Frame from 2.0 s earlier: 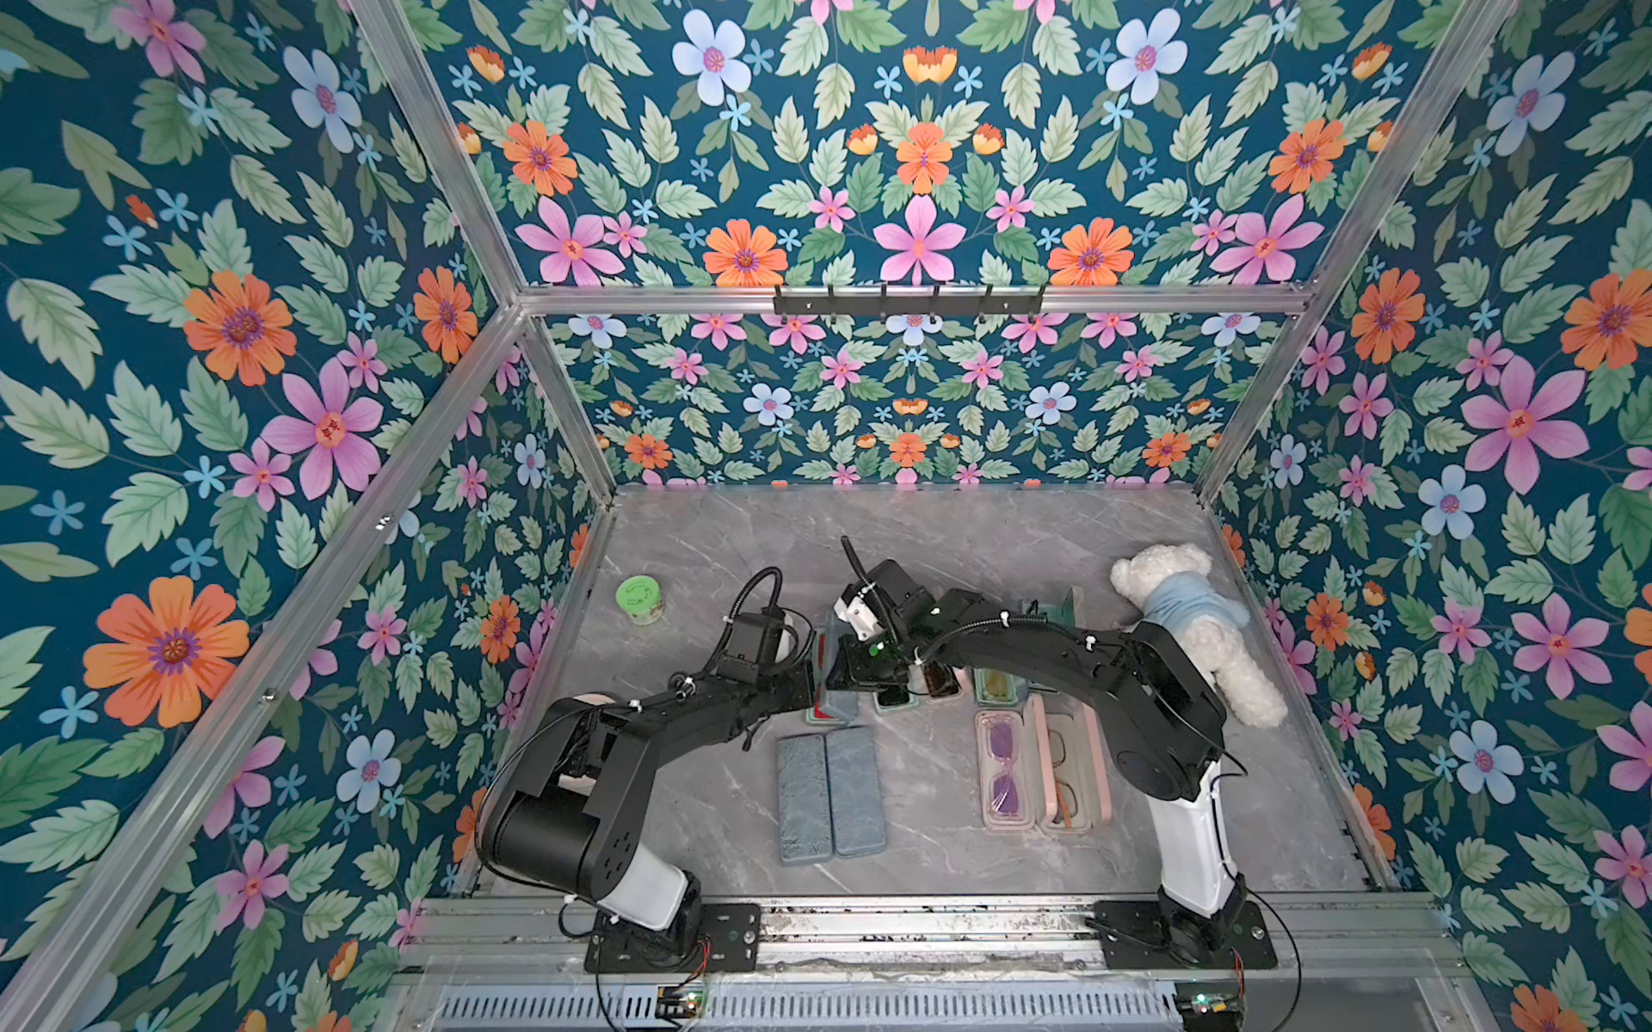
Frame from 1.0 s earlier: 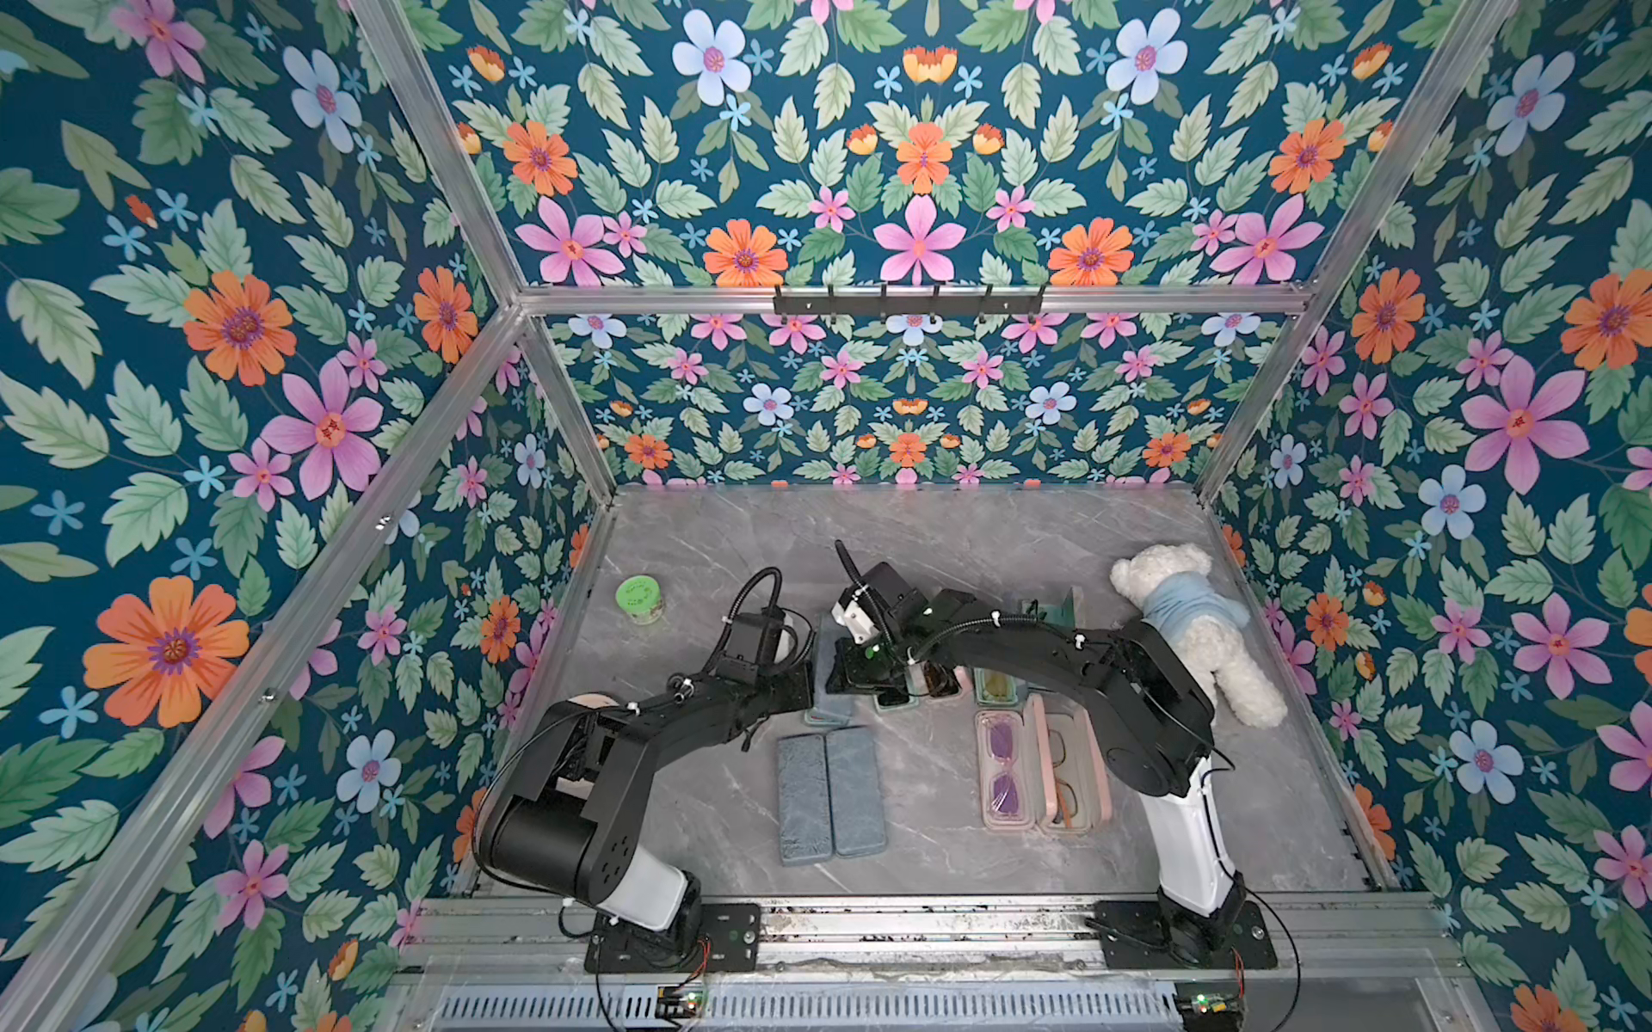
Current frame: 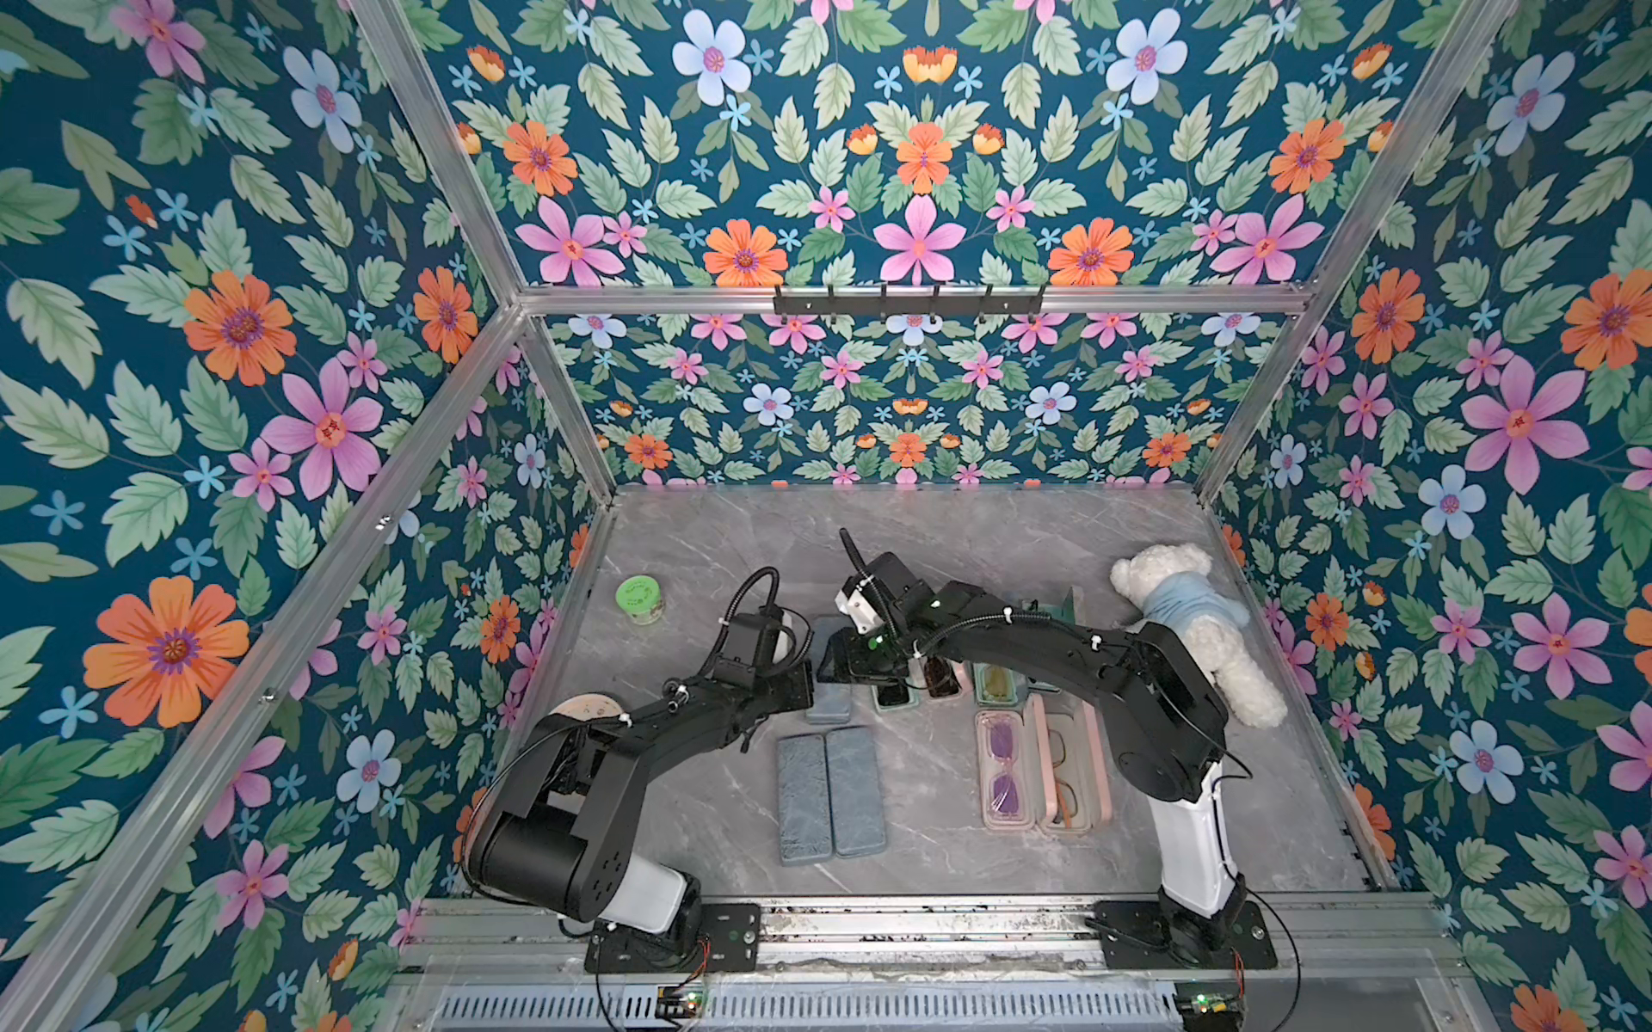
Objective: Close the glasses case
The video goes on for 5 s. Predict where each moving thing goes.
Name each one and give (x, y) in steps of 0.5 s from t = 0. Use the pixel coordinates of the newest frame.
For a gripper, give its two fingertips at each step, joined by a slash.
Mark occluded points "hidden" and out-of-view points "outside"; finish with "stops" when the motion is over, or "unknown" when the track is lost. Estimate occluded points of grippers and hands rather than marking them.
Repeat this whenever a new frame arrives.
robot's left gripper: (809, 682)/(809, 682) (809, 682)/(809, 682) (809, 682)/(809, 682) (809, 683)/(809, 683) (808, 683)/(809, 683) (787, 673)/(790, 673) (762, 666)/(771, 664) (757, 665)/(767, 662) (753, 667)/(774, 661) (750, 667)/(780, 659) (801, 634)/(828, 630)
robot's right gripper: (820, 675)/(849, 676) (814, 659)/(857, 663) (812, 657)/(857, 662) (807, 656)/(851, 662) (813, 661)/(850, 665) (812, 660)/(849, 664) (812, 663)/(849, 667) (790, 669)/(827, 672) (783, 672)/(829, 675) (799, 646)/(852, 651) (873, 622)/(918, 631)

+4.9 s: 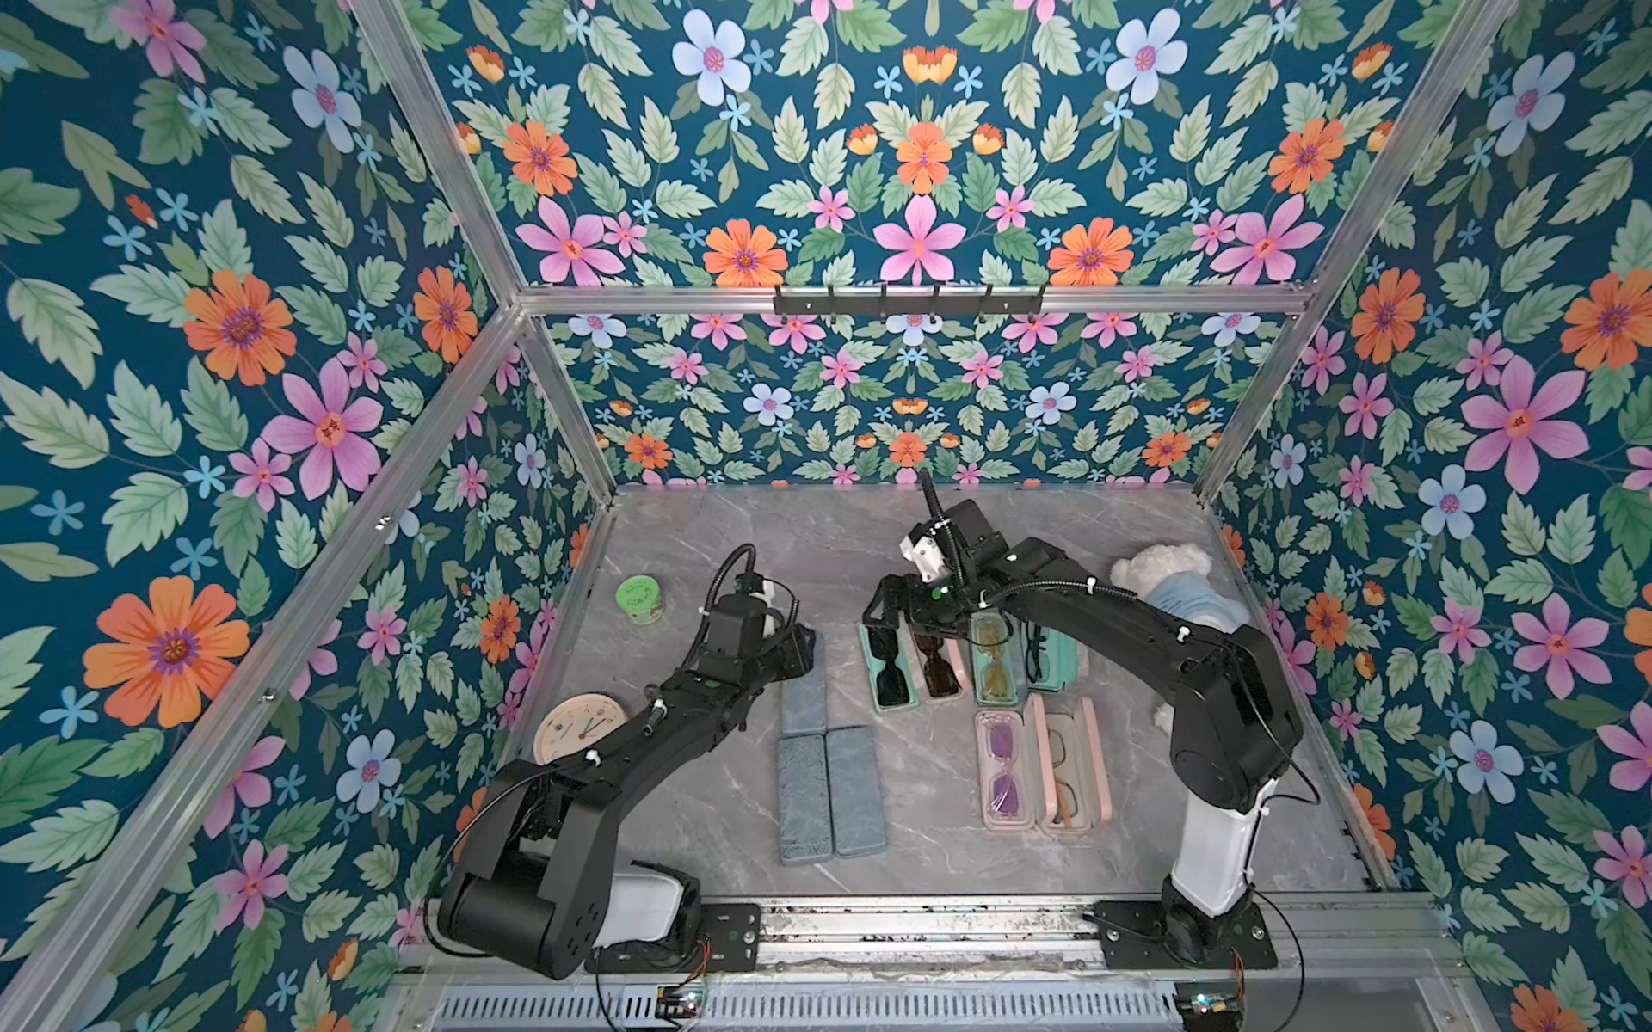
robot's left gripper: (787, 641)/(815, 635) (857, 641)/(872, 641) (863, 655)/(873, 655) stops
robot's right gripper: (866, 619)/(912, 627) (899, 632)/(927, 638) (904, 649)/(927, 653) stops

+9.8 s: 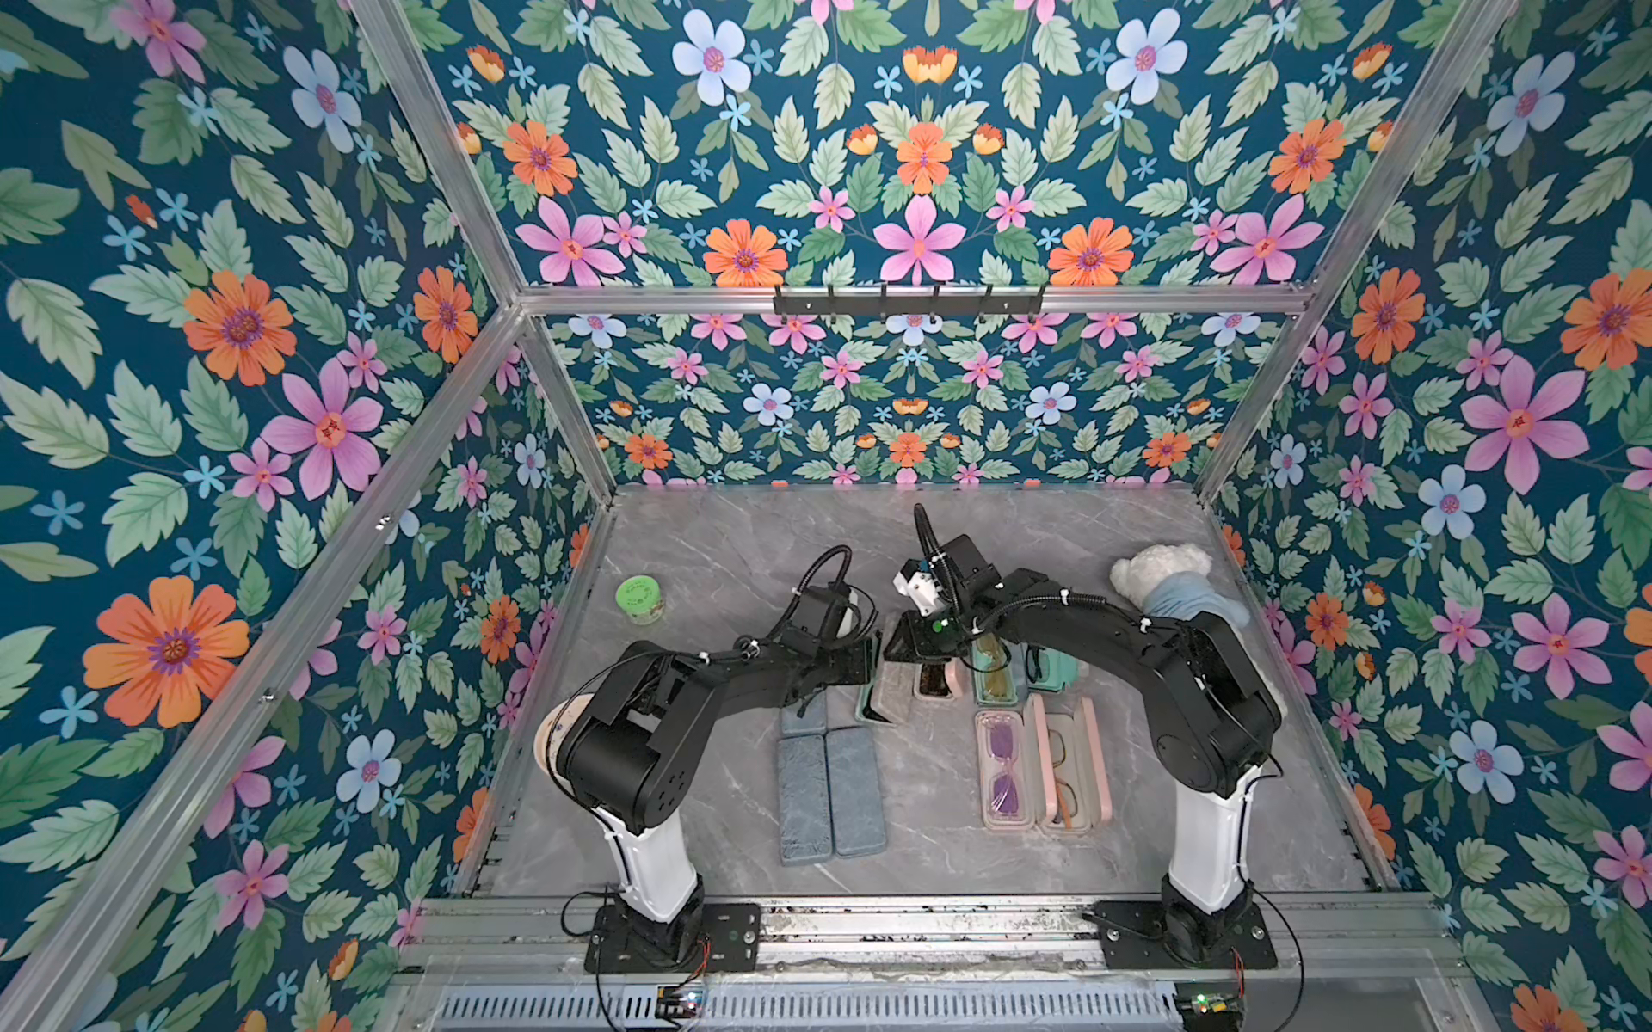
robot's left gripper: (868, 661)/(869, 661) (868, 662)/(869, 662) (868, 662)/(868, 662) (869, 663)/(870, 663) (869, 665)/(869, 665) (867, 666)/(867, 666) (862, 665)/(862, 665) (859, 665)/(859, 665) (859, 665)/(860, 665) (857, 665)/(857, 665) (833, 649)/(845, 648)
robot's right gripper: (887, 657)/(898, 657) (889, 666)/(901, 667) (889, 667)/(901, 668) (888, 673)/(900, 673) (884, 670)/(909, 670) (874, 646)/(921, 653) (869, 638)/(915, 649) (859, 636)/(905, 648) (859, 647)/(903, 657) stops

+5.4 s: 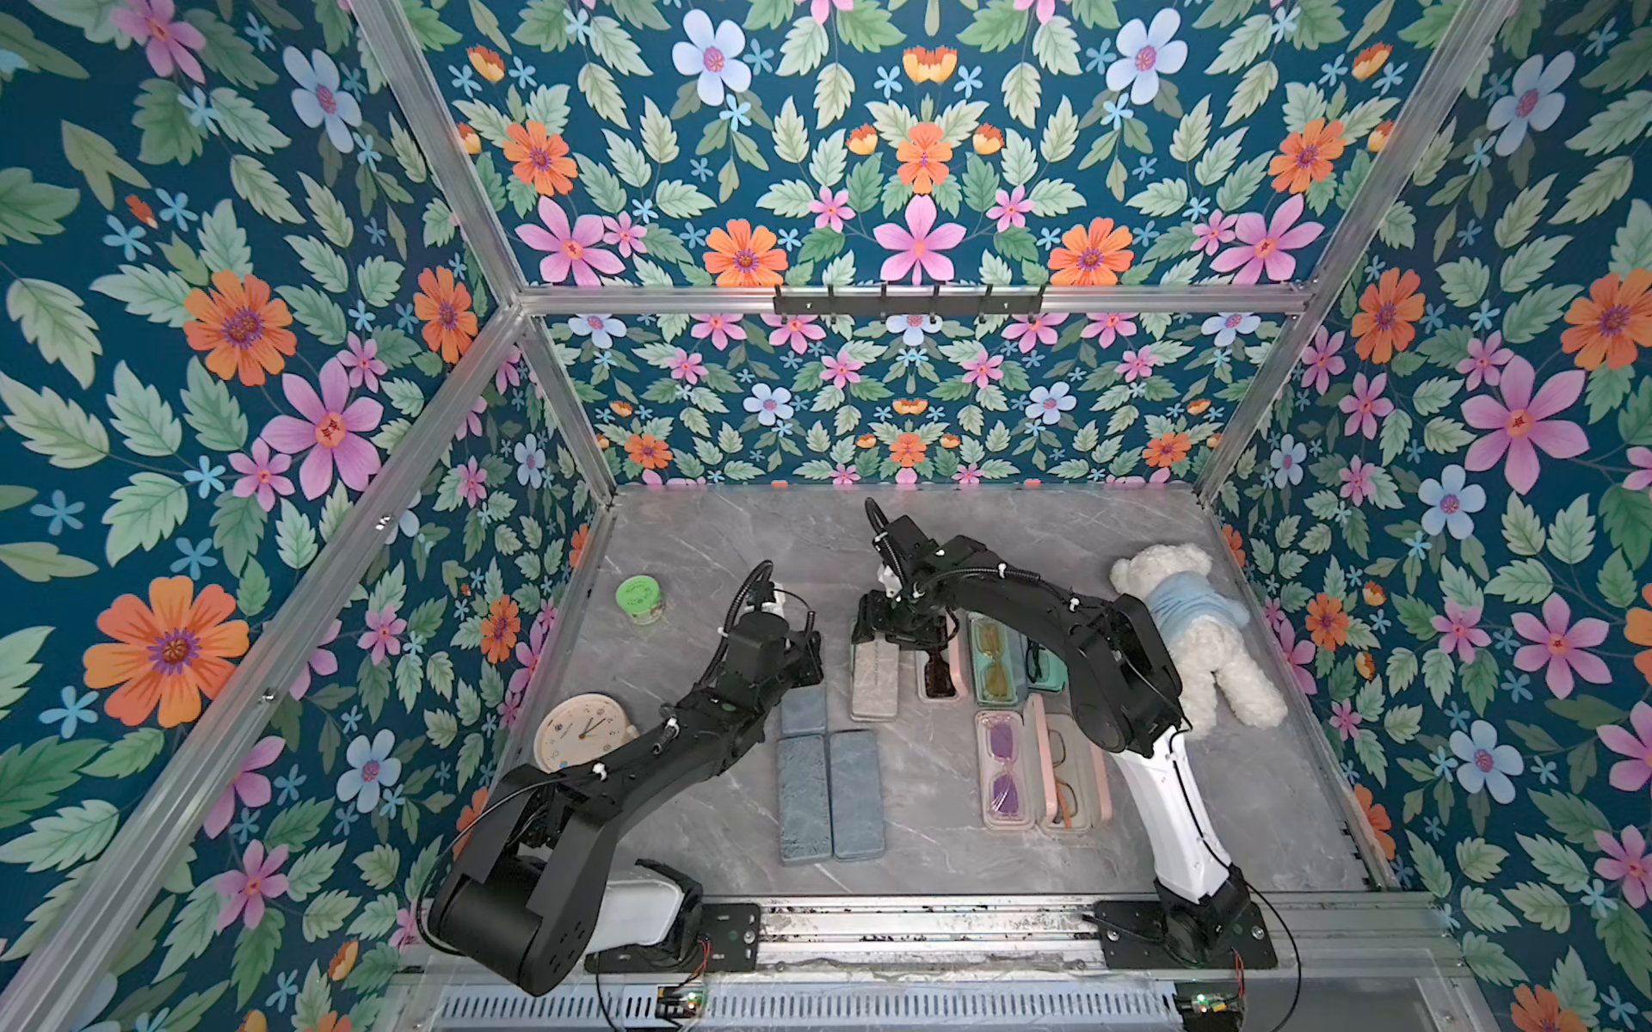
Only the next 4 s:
robot's left gripper: (800, 640)/(818, 637) (799, 640)/(816, 636) (800, 640)/(817, 637) (801, 640)/(818, 637) (817, 642)/(838, 639) (874, 635)/(898, 635) (888, 631)/(909, 631) (896, 636)/(914, 636) (905, 640)/(920, 641)
robot's right gripper: (856, 638)/(891, 645) (837, 645)/(872, 650) (831, 648)/(871, 655) (826, 641)/(872, 652) (882, 613)/(928, 629) (935, 632)/(973, 644) (937, 642)/(969, 649) stops

